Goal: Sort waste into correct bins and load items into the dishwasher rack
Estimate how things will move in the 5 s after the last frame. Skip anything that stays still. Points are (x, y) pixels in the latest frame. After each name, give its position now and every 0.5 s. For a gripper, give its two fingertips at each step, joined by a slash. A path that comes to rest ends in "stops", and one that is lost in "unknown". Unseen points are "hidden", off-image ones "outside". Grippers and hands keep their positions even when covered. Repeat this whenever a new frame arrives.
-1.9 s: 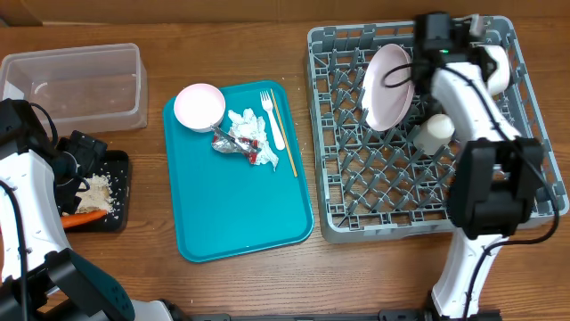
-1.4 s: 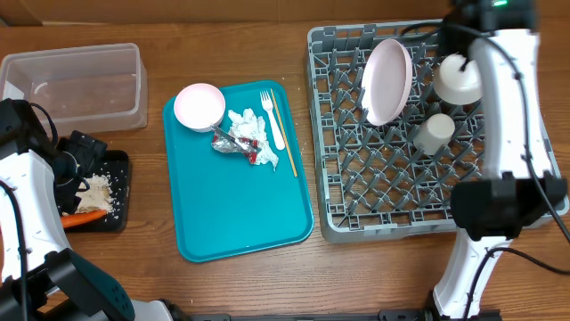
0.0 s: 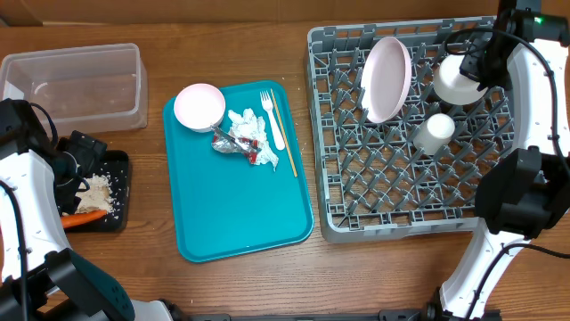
pink bowl: (199, 107) (199, 107) (199, 107) (199, 107) (199, 107) (199, 107) (199, 107) (199, 112) (228, 104) (299, 68) (370, 32)
red and silver foil wrapper: (235, 144) (235, 144) (235, 144) (235, 144) (235, 144) (235, 144) (235, 144) (238, 148) (241, 153) stops
robot's right gripper: (478, 76)/(478, 76) (482, 74)/(482, 74) (478, 74)/(480, 75) (490, 23)/(502, 28) (292, 17)/(337, 9) (223, 83)/(252, 71) (205, 104)/(230, 90) (215, 107)/(231, 99) (224, 106)/(224, 106) (255, 63)/(255, 63) (420, 9)/(421, 9)

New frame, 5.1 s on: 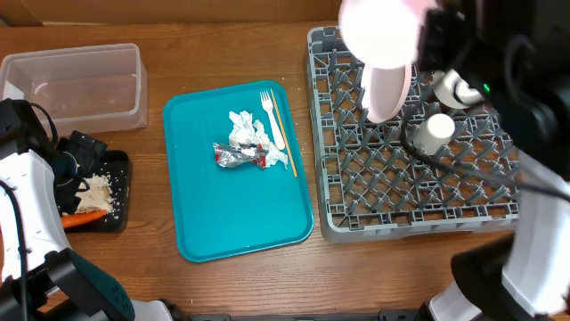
pink bowl: (385, 25) (484, 49) (548, 97) (563, 143) (547, 148) (539, 144) (532, 140) (534, 140) (526, 139) (486, 141) (486, 141)
robot's right gripper: (443, 23)/(444, 23) (541, 63)/(541, 63) outside outside (560, 149)/(561, 150) (530, 145)/(530, 145) (540, 138)/(540, 138) (539, 143)/(540, 143) (525, 138)/(525, 138) (451, 143)/(461, 146) (432, 90)/(462, 103)

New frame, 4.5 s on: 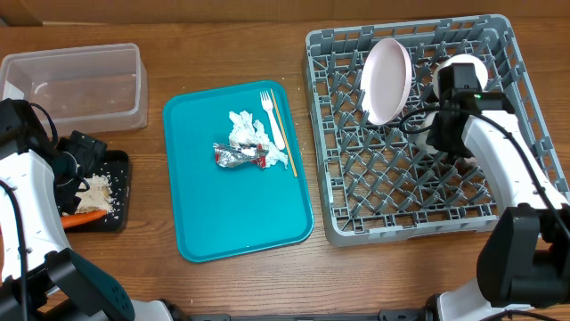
red and silver foil wrapper: (240, 155) (240, 155) (240, 155) (240, 155) (240, 155) (240, 155) (240, 155) (236, 157) (179, 106) (127, 77) (107, 97)
robot's left gripper: (80, 198)/(101, 156) (80, 198)/(101, 156) (80, 198)/(101, 156) (79, 196)/(99, 153) (147, 166)/(167, 131) (214, 166)/(243, 132) (231, 171)/(249, 137) (238, 162)/(239, 161) (202, 115)/(202, 115) (84, 64)/(84, 63) (68, 104)/(83, 70)
robot's right gripper: (451, 143)/(461, 146) (432, 90)/(462, 103) (302, 91)/(343, 88) (305, 92)/(351, 87) (460, 33)/(515, 52) (469, 33)/(523, 54) stops

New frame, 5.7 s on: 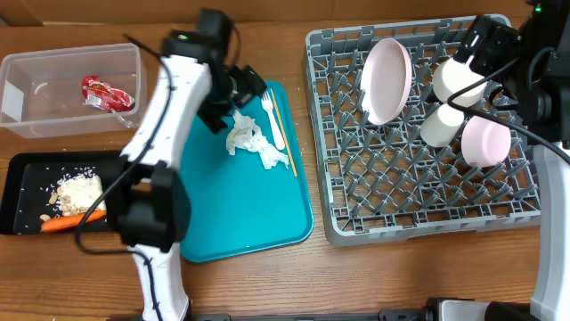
crumpled white napkin: (255, 141) (255, 141) (255, 141) (258, 148) (249, 144) (214, 102) (149, 87) (81, 91) (76, 97) stops
robot's left gripper: (227, 124)/(258, 95) (223, 132)/(259, 118) (227, 132)/(265, 135) (239, 139)/(276, 147) (240, 152)/(252, 156) (220, 122)/(220, 122) (119, 55)/(123, 53) (37, 88)/(70, 57) (59, 87)/(96, 55) (28, 115)/(62, 73) (28, 116)/(61, 73)
robot's right gripper: (469, 33)/(523, 54) (468, 33)/(523, 54) (468, 33)/(523, 54) (468, 33)/(523, 54) (469, 33)/(523, 54) (469, 33)/(523, 54) (468, 33)/(523, 54) (468, 33)/(523, 54) (469, 33)/(523, 54) (406, 29)/(450, 40) (260, 104)/(300, 95)

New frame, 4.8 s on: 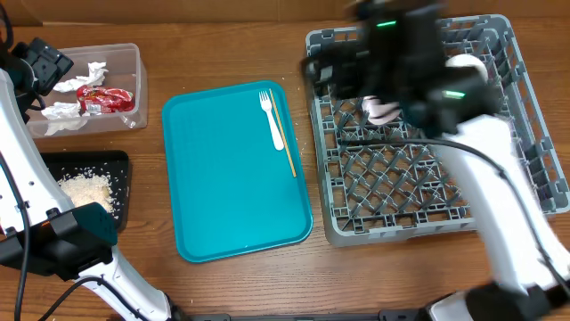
white plastic fork: (272, 120) (272, 120) (272, 120) hidden hidden hidden (188, 143) (175, 151) (175, 151) (175, 151) hidden
wooden chopstick: (283, 133) (283, 133) (283, 133) (276, 139) (270, 145) (268, 146) (269, 134) (297, 95) (340, 69) (332, 98) (332, 98)
robot's right gripper: (299, 70)/(343, 65) (253, 122)/(289, 112) (254, 140)/(285, 130) (259, 142)/(283, 135) (263, 154)/(274, 149) (265, 165)/(276, 162) (275, 166)/(275, 166) (297, 96)/(297, 96) (344, 72)/(344, 71) (315, 88)/(350, 84) (211, 107)/(249, 96)

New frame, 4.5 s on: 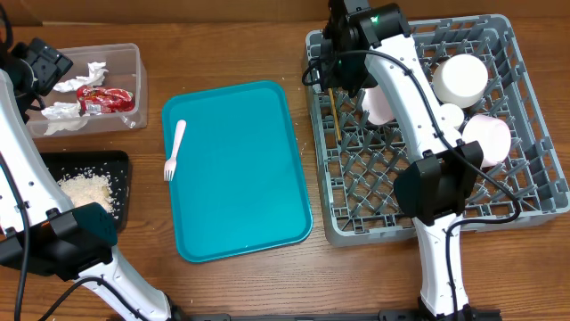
white plastic fork: (175, 151) hidden hidden hidden (173, 172) (185, 177) (201, 179) (216, 182) (229, 185) stops
robot's right gripper: (315, 88)/(350, 84) (211, 107)/(249, 96) (160, 166)/(197, 154) (165, 160)/(196, 151) (173, 162)/(188, 157) (190, 162)/(204, 157) (227, 155)/(249, 150) (242, 164)/(258, 163) (244, 164)/(272, 169) (220, 180)/(243, 192) (232, 176)/(248, 190)

